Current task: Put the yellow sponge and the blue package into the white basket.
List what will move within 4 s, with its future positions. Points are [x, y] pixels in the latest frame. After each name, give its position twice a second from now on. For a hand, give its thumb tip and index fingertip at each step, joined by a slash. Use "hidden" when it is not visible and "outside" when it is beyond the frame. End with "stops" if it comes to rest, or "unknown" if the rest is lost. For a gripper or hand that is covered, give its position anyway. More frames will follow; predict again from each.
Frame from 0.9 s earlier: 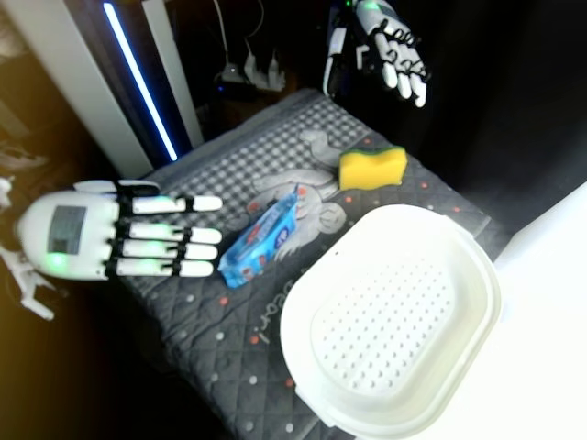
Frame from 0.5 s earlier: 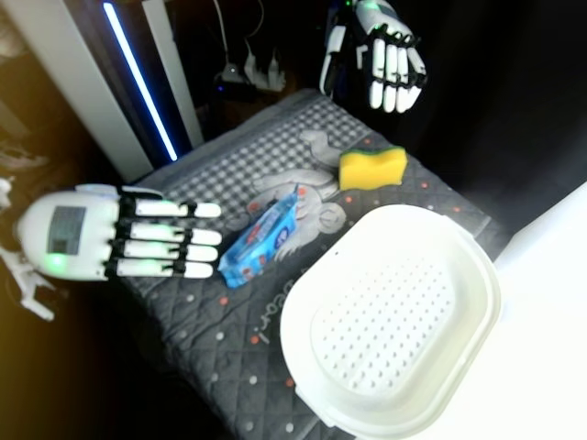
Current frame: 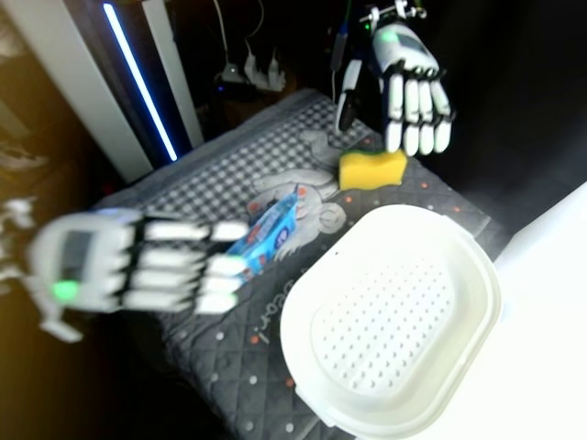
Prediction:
yellow sponge: [372, 169] [372, 169] [372, 169] [379, 158] [390, 138] [401, 119] [443, 204] [444, 247] [423, 302]
blue package: [260, 238] [260, 238] [264, 237] [280, 225] [304, 205] [327, 185] [371, 264] hidden [389, 267]
left robot hand: [182, 225]/[248, 230] [223, 223]/[290, 229] [233, 230]/[293, 238] [249, 225]/[305, 237] [269, 211]/[322, 229] [289, 197]/[339, 222] [377, 258]/[413, 280] [375, 231]/[440, 246] [280, 181]/[389, 181]
right robot hand: [340, 130]/[392, 151] [345, 141]/[383, 178] [349, 153]/[377, 190] [361, 145]/[384, 185] [376, 123]/[399, 170] [391, 101]/[414, 154] [418, 186]/[479, 225] [391, 198]/[479, 237] [349, 129]/[448, 149]

